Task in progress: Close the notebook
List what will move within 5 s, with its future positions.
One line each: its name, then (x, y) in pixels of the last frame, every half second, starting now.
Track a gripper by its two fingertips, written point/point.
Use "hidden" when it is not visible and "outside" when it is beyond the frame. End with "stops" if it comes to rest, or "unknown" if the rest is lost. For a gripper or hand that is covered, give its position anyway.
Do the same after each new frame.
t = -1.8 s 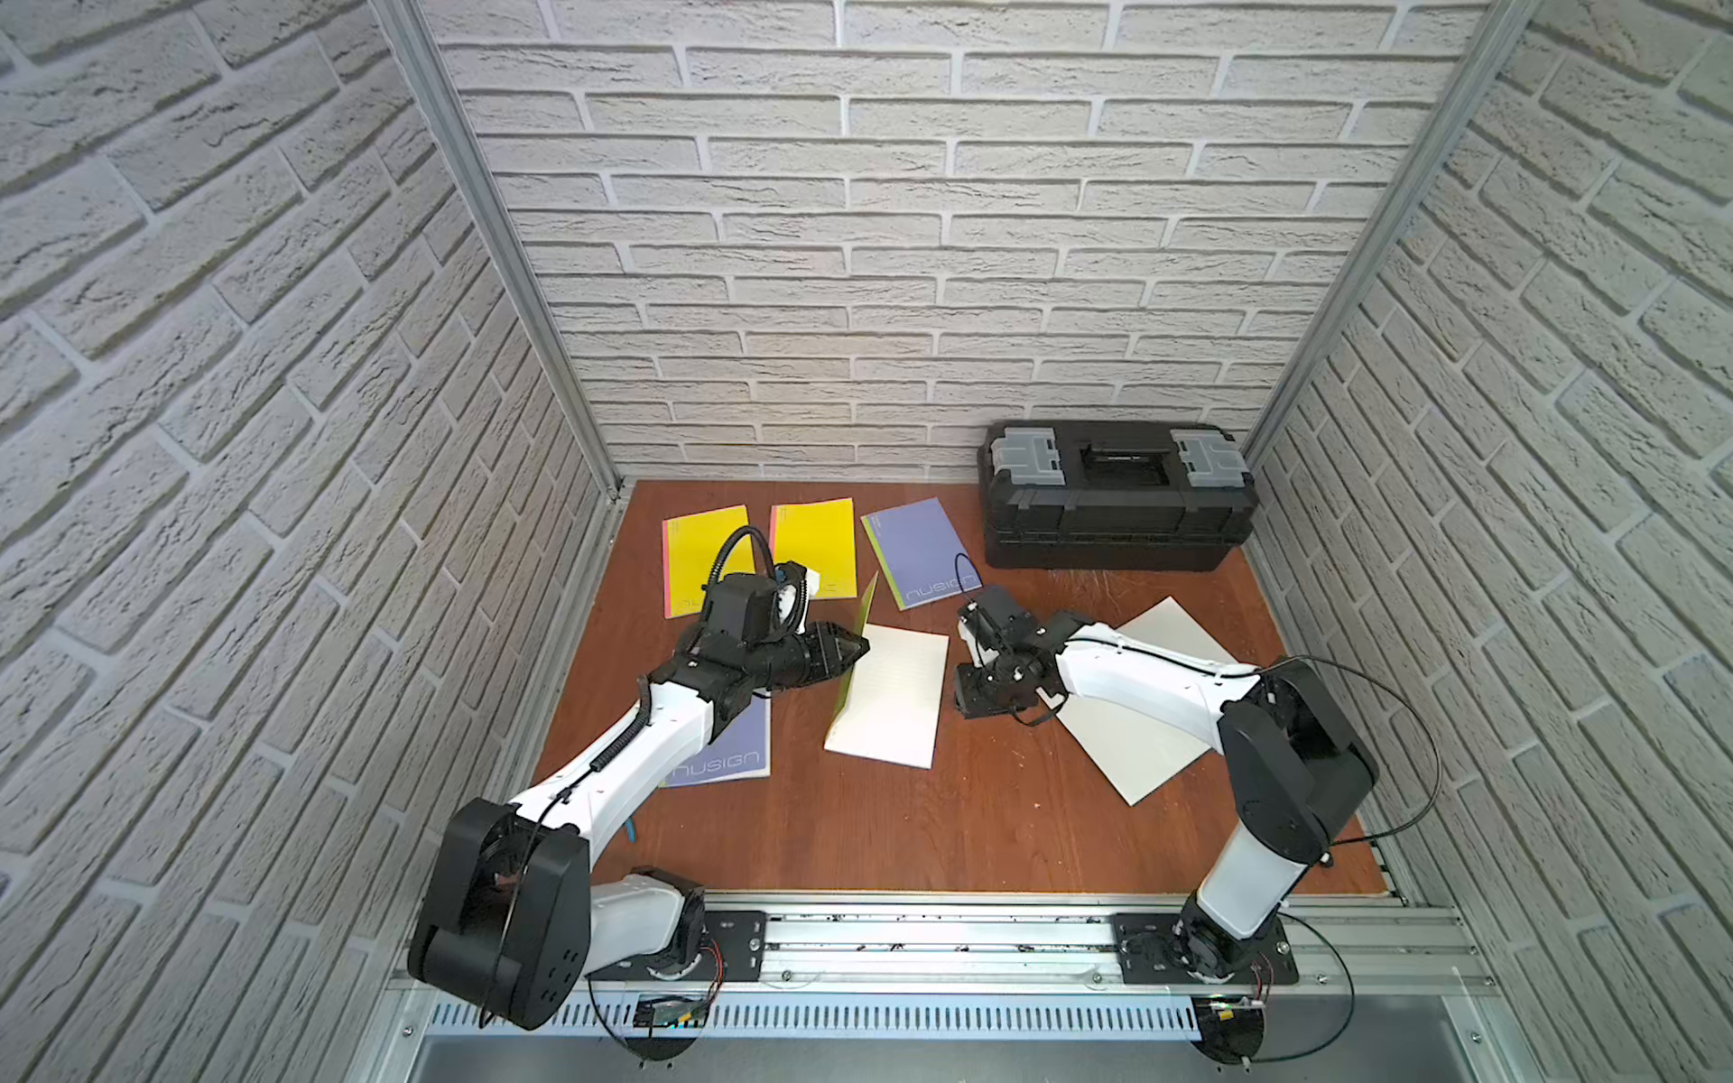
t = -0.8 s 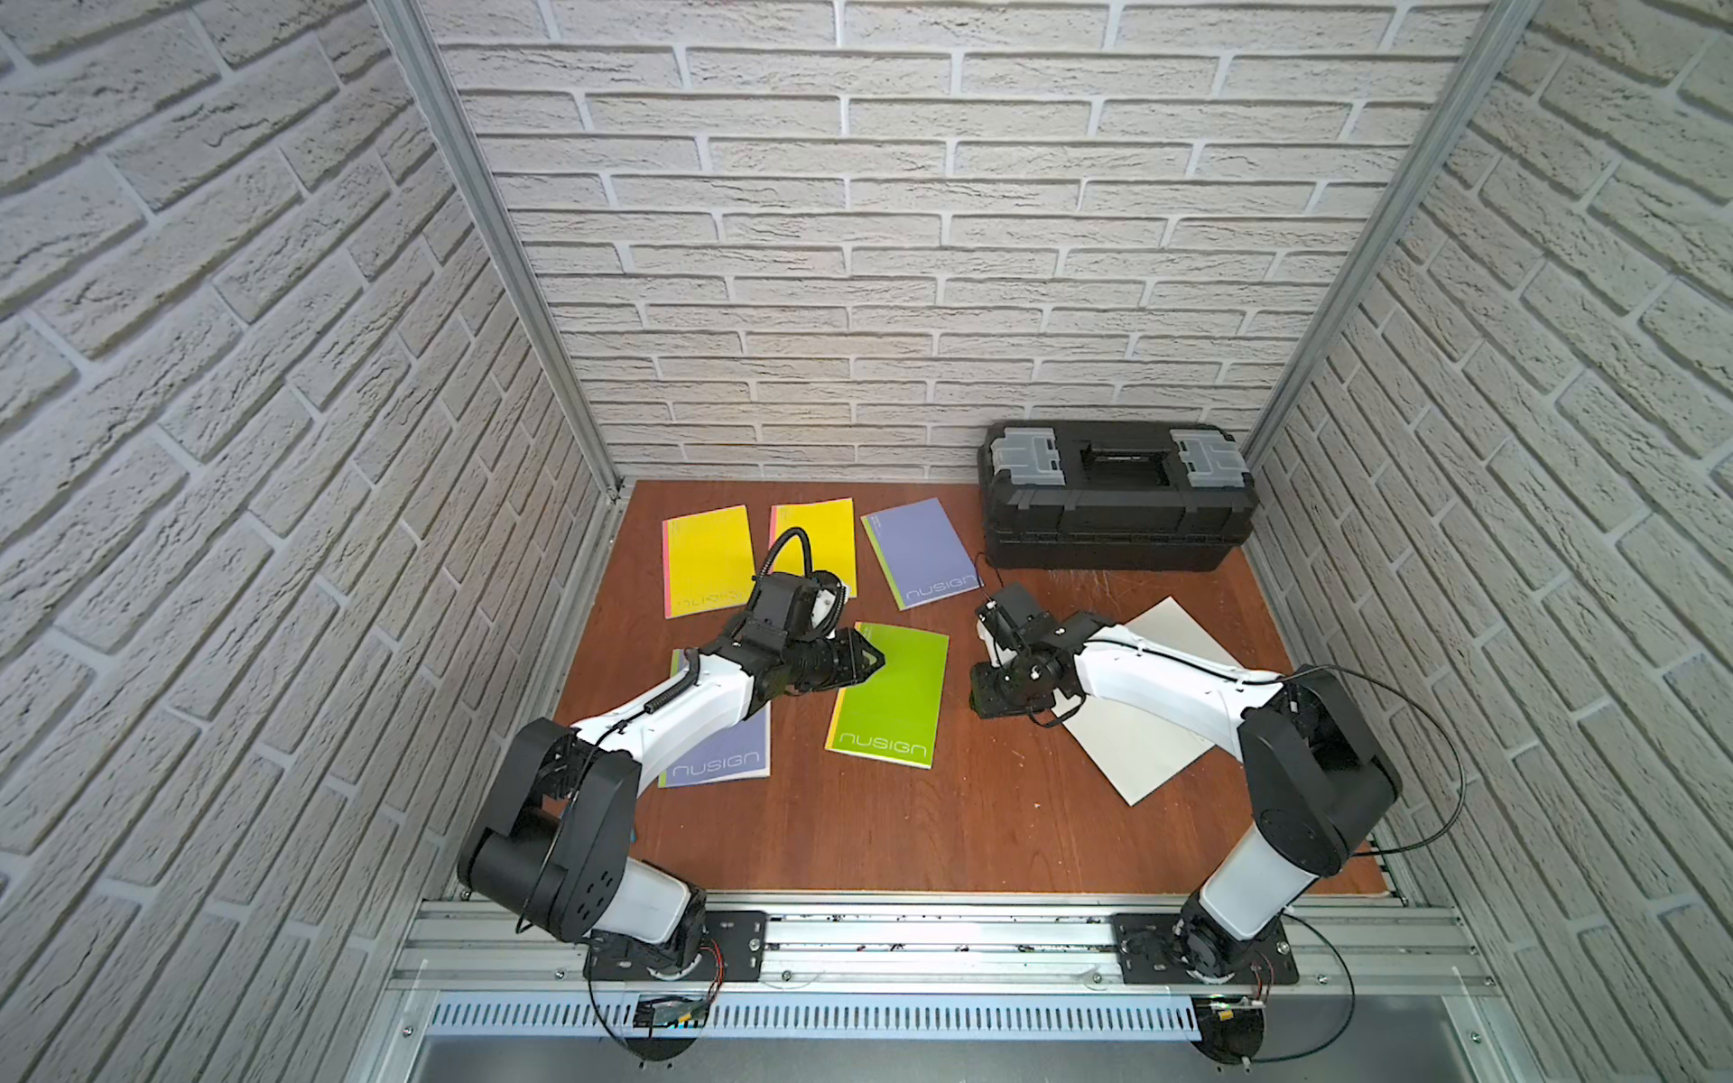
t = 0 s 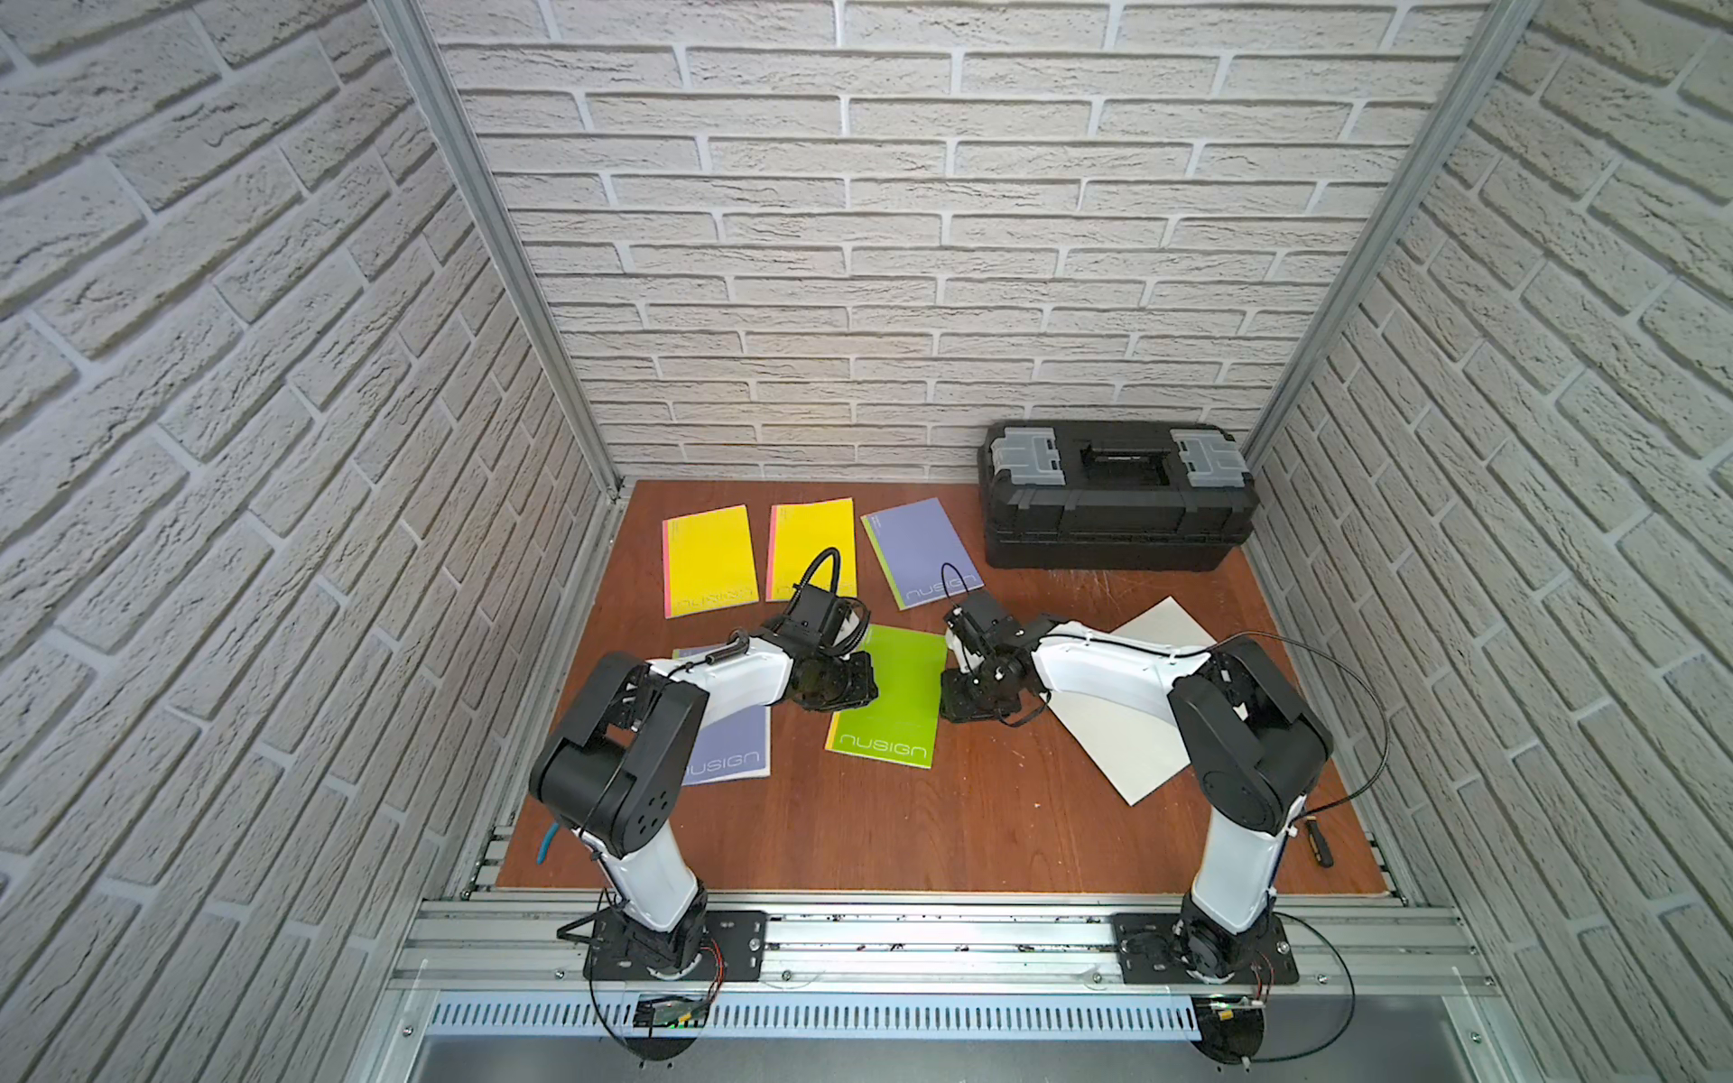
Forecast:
green notebook: (888, 693) (880, 695) (865, 694) (852, 693) stops
robot's left gripper: (867, 696)/(877, 694) (865, 696)/(875, 694) (849, 697)/(859, 695) (836, 700)/(846, 698) (820, 703)/(840, 698) (825, 685)/(847, 681) (839, 690)/(862, 687) (848, 683)/(871, 679) stops
robot's right gripper: (942, 713)/(966, 711) (922, 710)/(942, 708) (898, 708)/(916, 705) (886, 702)/(904, 699) (884, 703)/(904, 699) (958, 668)/(982, 666) (1072, 675)/(1098, 679) (1151, 694)/(1179, 705) (1157, 693)/(1183, 705) (1154, 696)/(1178, 708) (1139, 694)/(1162, 704)

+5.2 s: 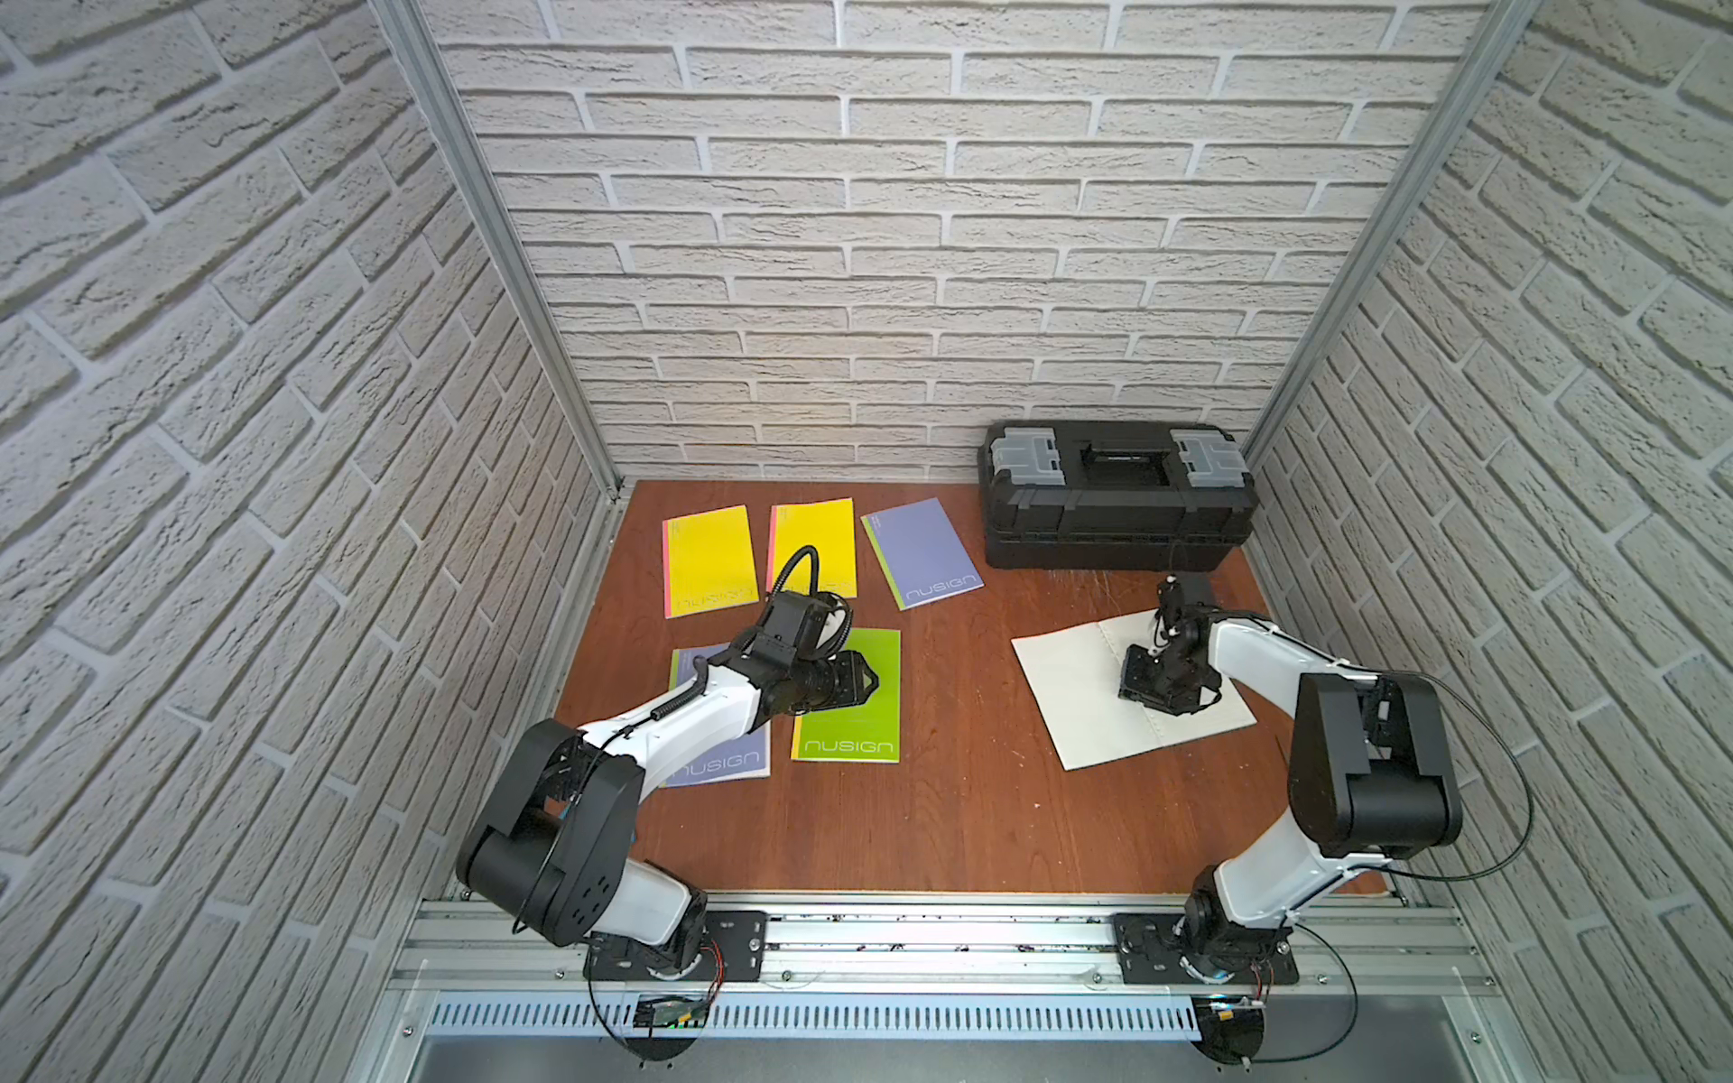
lavender notebook with white pages: (1132, 685) (1086, 685) (1045, 682) (1032, 690) (1032, 699) stops
robot's left gripper: (855, 687)/(878, 683) (859, 689)/(882, 686) (885, 689)/(908, 687) (910, 680)/(932, 678) (918, 688)/(940, 686) (921, 692)/(943, 690) (926, 696)/(948, 694) stops
robot's right gripper: (1122, 694)/(1144, 703) (1067, 702)/(1090, 706) (1026, 703)/(1048, 705) (1012, 715)/(1034, 715) (1009, 720)/(1033, 721) (1015, 727)/(1043, 728) (1032, 711)/(1061, 714) (1095, 690)/(1129, 699) (1105, 703)/(1138, 714) stops

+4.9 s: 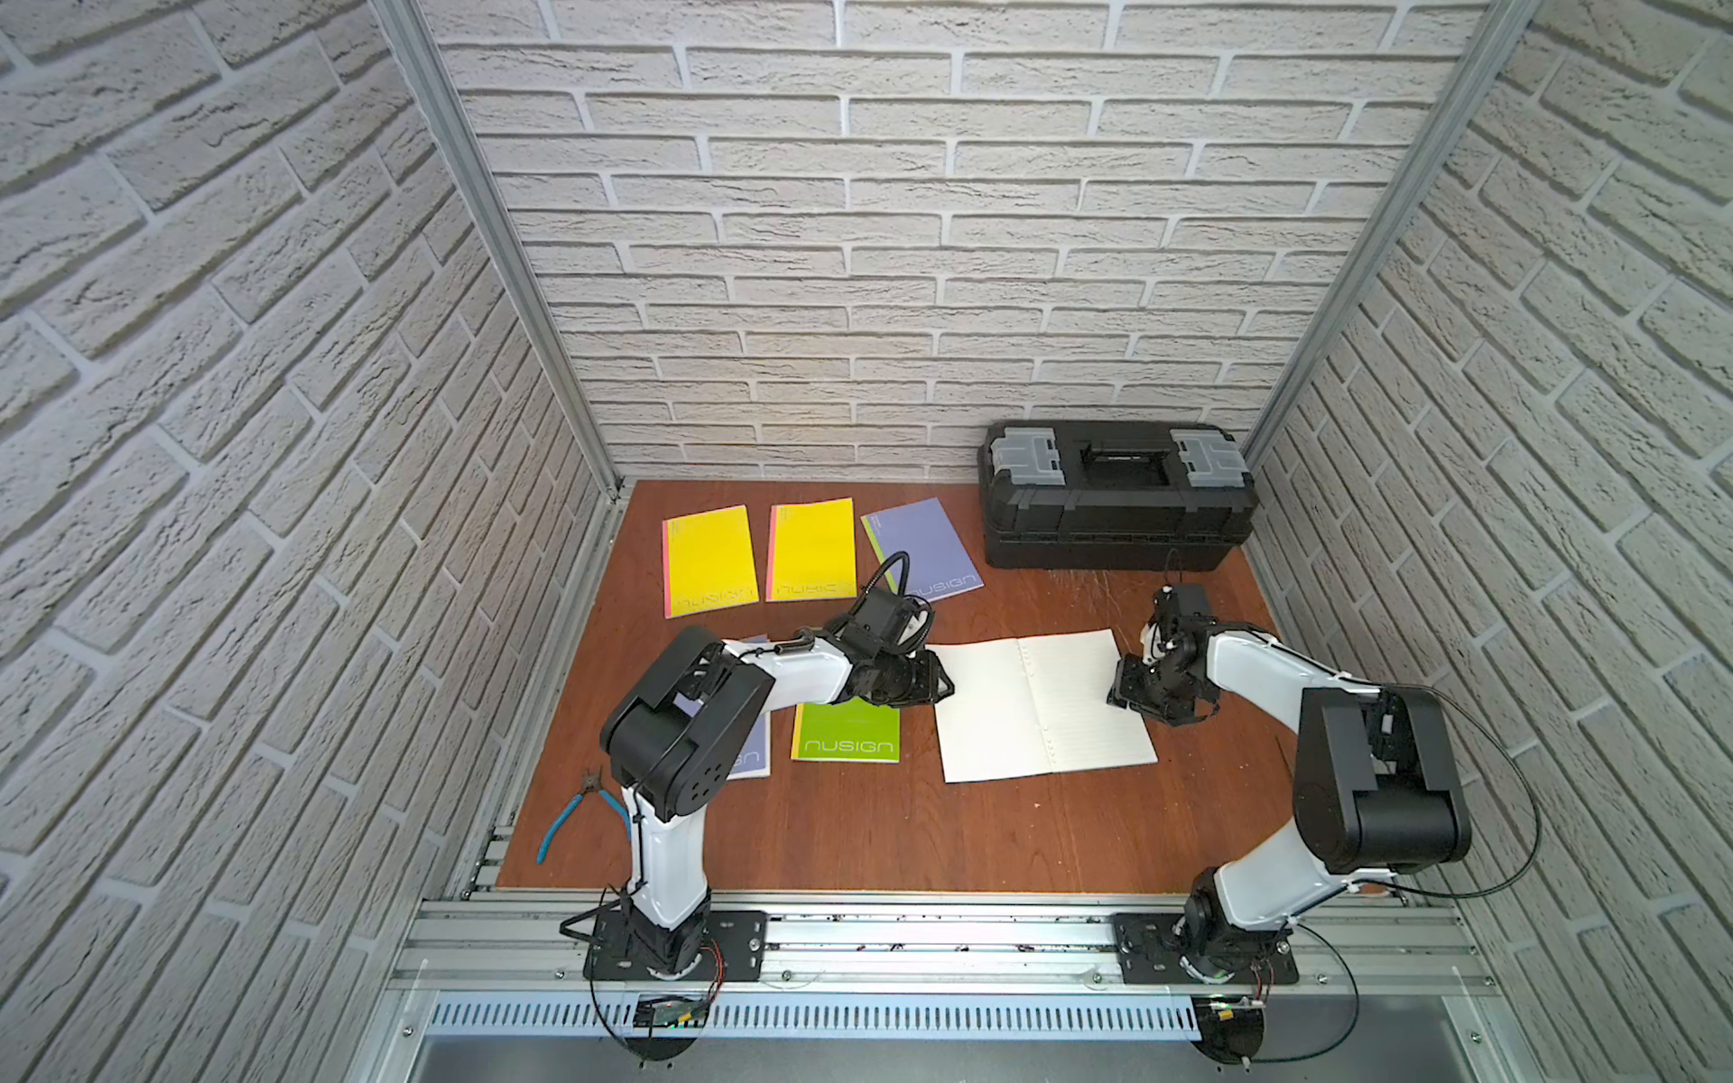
lavender notebook with white pages: (1040, 707) (1043, 701) (1029, 696) (1009, 696) (994, 695) stops
robot's left gripper: (936, 694)/(955, 692) (942, 682)/(960, 680) (944, 682)/(960, 680) (941, 676)/(955, 675) (931, 676)/(947, 675) (935, 671)/(954, 669) (958, 669)/(976, 668) (975, 671)/(993, 670) (970, 678)/(988, 677) (954, 689)/(973, 689) (959, 693)/(978, 695)
robot's right gripper: (1110, 700)/(1140, 712) (1107, 699)/(1136, 710) (1092, 694)/(1121, 705) (1071, 699)/(1100, 707) (1042, 710)/(1070, 715) (1030, 713)/(1059, 718) (1022, 707)/(1050, 713) (1003, 696)/(1030, 701) (1035, 664)/(1066, 669) (1050, 667)/(1082, 672) (1032, 675)/(1062, 679)

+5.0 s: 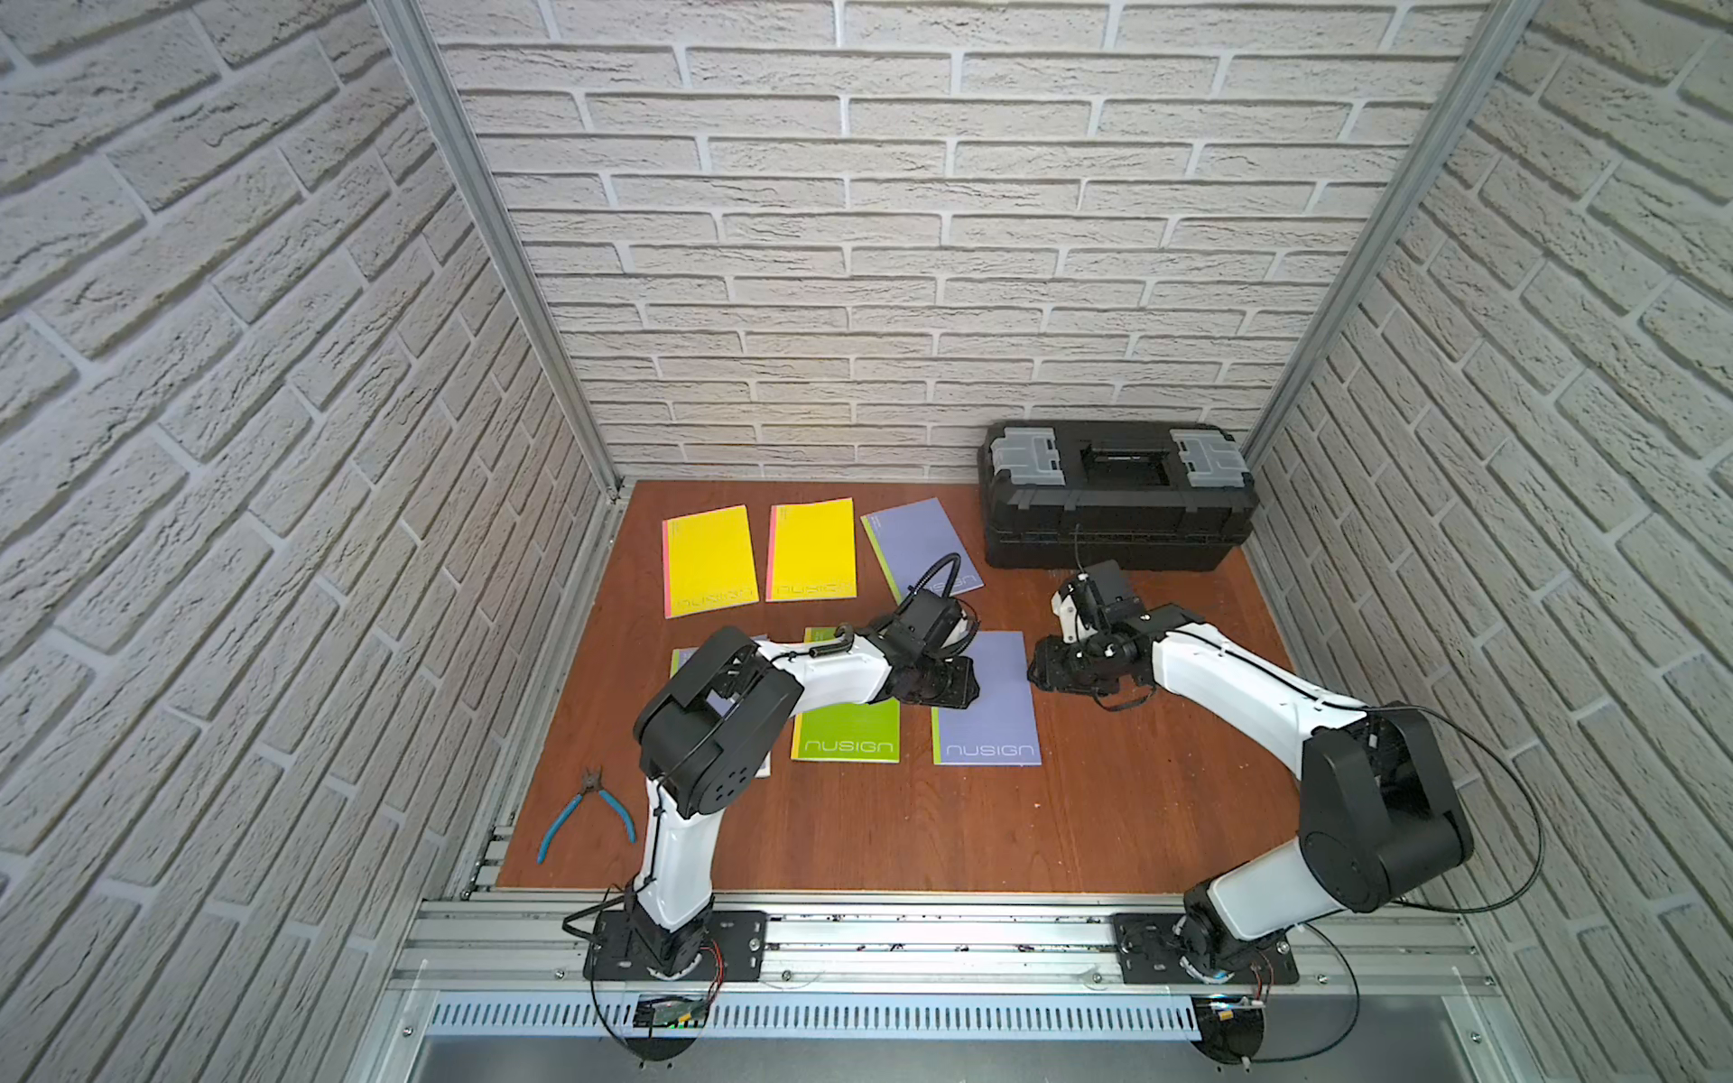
robot's left gripper: (959, 692)/(978, 694) (959, 691)/(977, 692) (958, 690)/(976, 692) (955, 690)/(972, 691) (936, 684)/(957, 684) (899, 674)/(923, 674) (884, 645)/(910, 645) (845, 605)/(883, 608) (773, 599)/(836, 603) (709, 610)/(782, 607) (641, 613)/(711, 594)
robot's right gripper: (1030, 676)/(1060, 679) (1013, 695)/(1035, 697) (1012, 699)/(1031, 700) (1006, 703)/(1025, 704) (988, 699)/(1007, 700) (988, 698)/(1008, 699) (1001, 675)/(1024, 676) (1015, 653)/(1059, 653) (1022, 647)/(1088, 645) (1063, 632)/(1133, 635) (1115, 600)/(1190, 610)

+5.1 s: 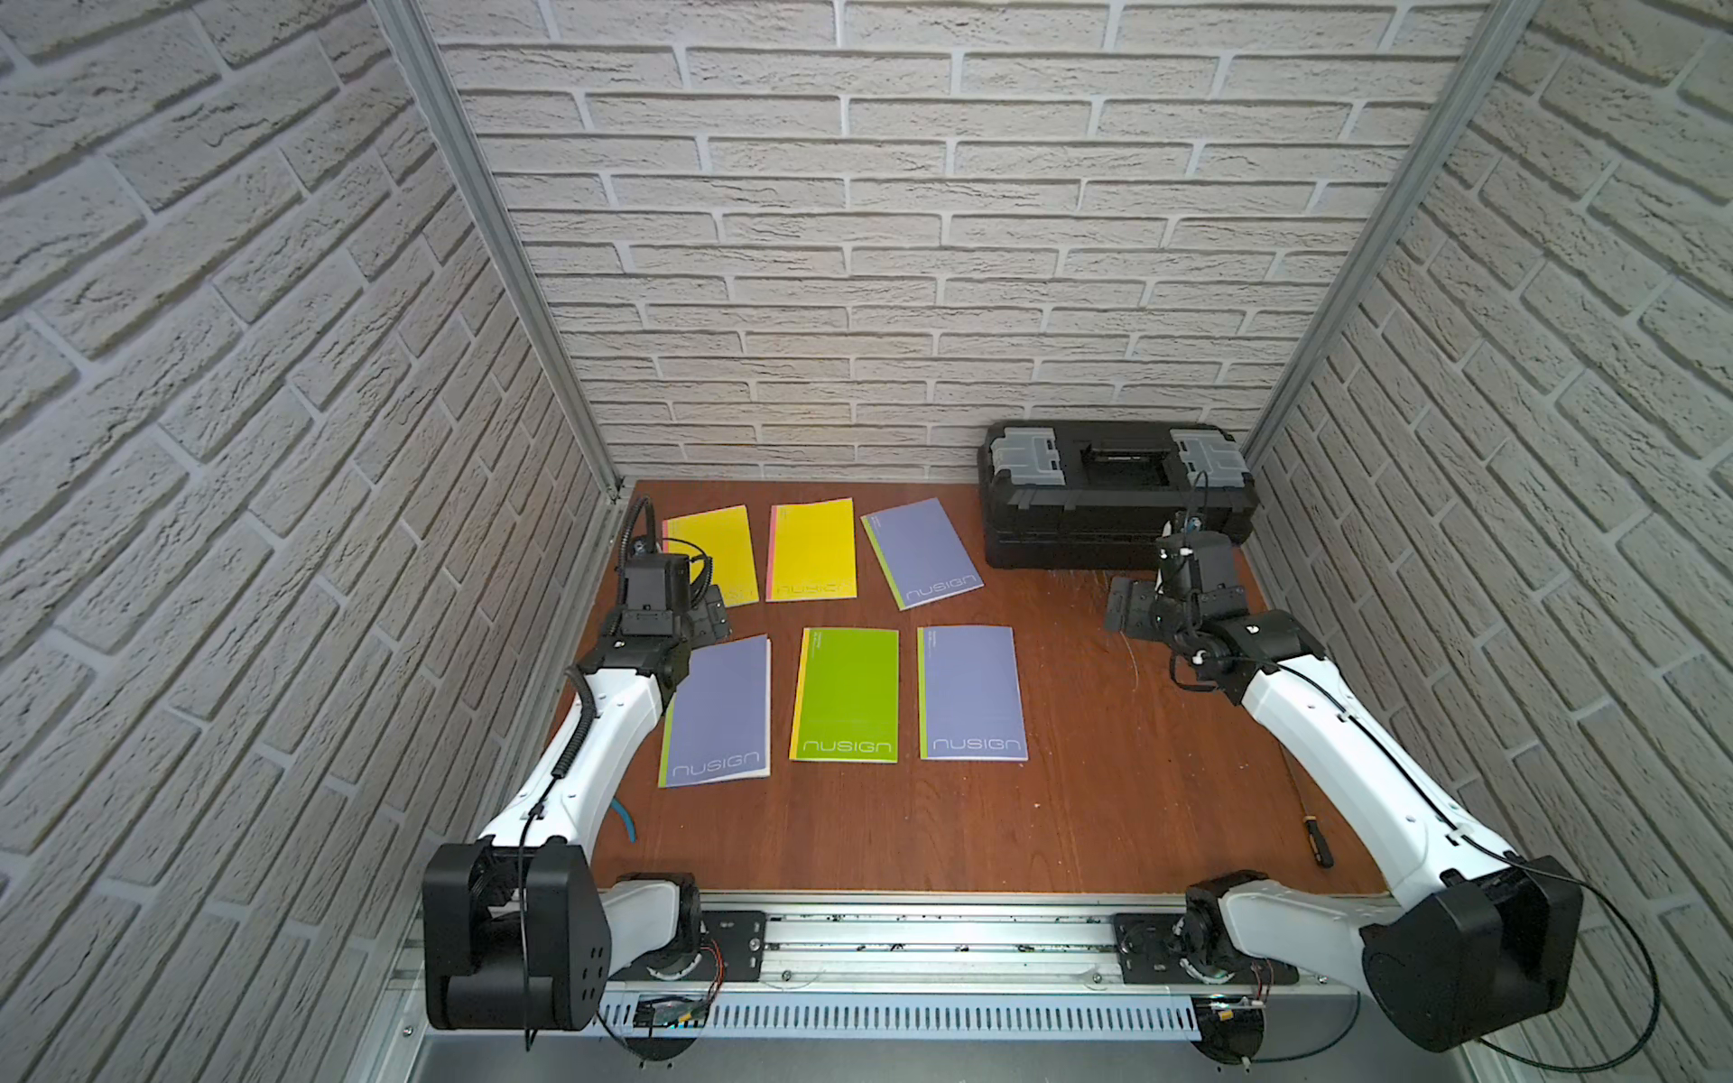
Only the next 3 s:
robot's left gripper: (636, 621)/(705, 602) (619, 640)/(683, 622) (633, 646)/(696, 631) (664, 639)/(725, 635) stops
robot's right gripper: (1117, 594)/(1192, 604) (1126, 589)/(1199, 599) (1122, 611)/(1191, 616) (1105, 646)/(1168, 646) (1104, 622)/(1168, 623) stops

